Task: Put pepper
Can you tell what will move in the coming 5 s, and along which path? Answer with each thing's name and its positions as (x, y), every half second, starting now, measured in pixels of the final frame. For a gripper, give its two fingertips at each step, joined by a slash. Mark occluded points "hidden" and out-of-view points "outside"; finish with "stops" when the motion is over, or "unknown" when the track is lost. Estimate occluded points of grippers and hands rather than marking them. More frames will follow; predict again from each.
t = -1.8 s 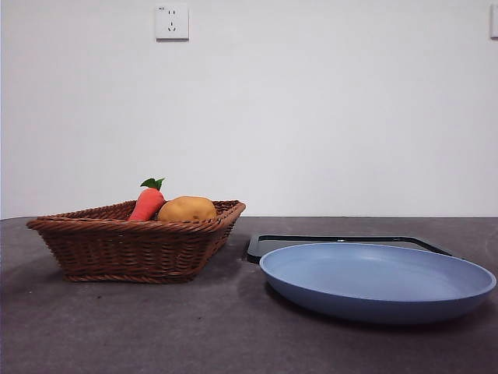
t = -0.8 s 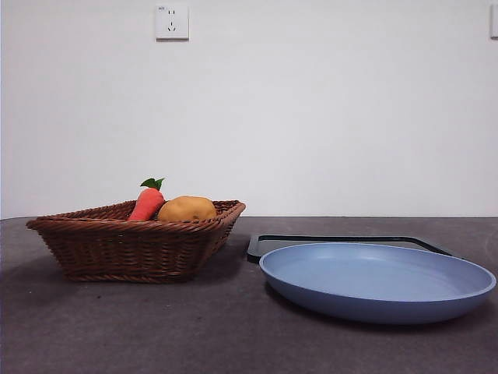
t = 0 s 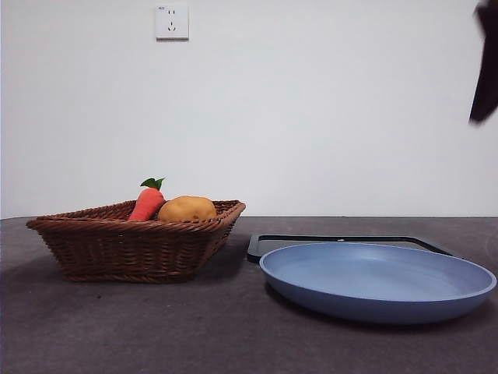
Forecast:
blue plate: (377, 281) (377, 281) (375, 282) (383, 221) (397, 139) (409, 107) (409, 106) (408, 104) (398, 115) (339, 173) (296, 189)
green pepper: hidden hidden hidden hidden hidden hidden hidden hidden (158, 193) (205, 98) (267, 171)
left gripper: outside outside outside outside (92, 125)/(127, 107) (128, 213)/(160, 215) (131, 245)/(157, 250) (140, 242)/(154, 249) (147, 198)/(163, 205) (194, 104)/(214, 110) (262, 182)/(281, 189)
right gripper: (474, 123)/(496, 129) (448, 239)/(487, 246) (445, 277)/(466, 283) (459, 212)/(470, 218) (480, 119)/(488, 128) (496, 86)/(496, 97) (495, 85)/(496, 96) (492, 84)/(496, 95) (481, 97)/(488, 107) (418, 167)/(428, 172) (377, 182)/(389, 186)

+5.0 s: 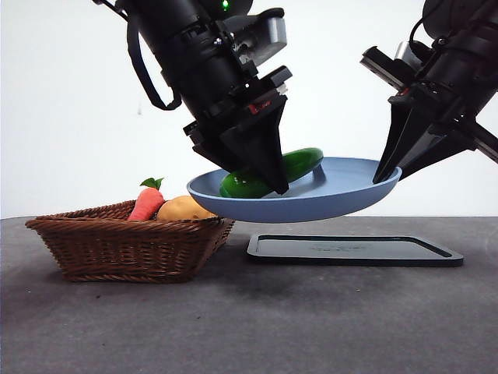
blue plate: (294, 189) (296, 181) (331, 166) (332, 209) (339, 236) stops
green pepper: (270, 174) (277, 170) (329, 161) (329, 207) (339, 233) stops
left gripper: (265, 185)/(284, 192) (261, 169)/(284, 175) (242, 23)/(268, 7) outside outside outside outside outside outside outside outside
right gripper: (376, 183)/(387, 187) (379, 178)/(390, 184) (405, 164)/(409, 176) (395, 208)/(397, 219) (398, 235)/(407, 250) (425, 160)/(448, 174) outside outside outside outside outside

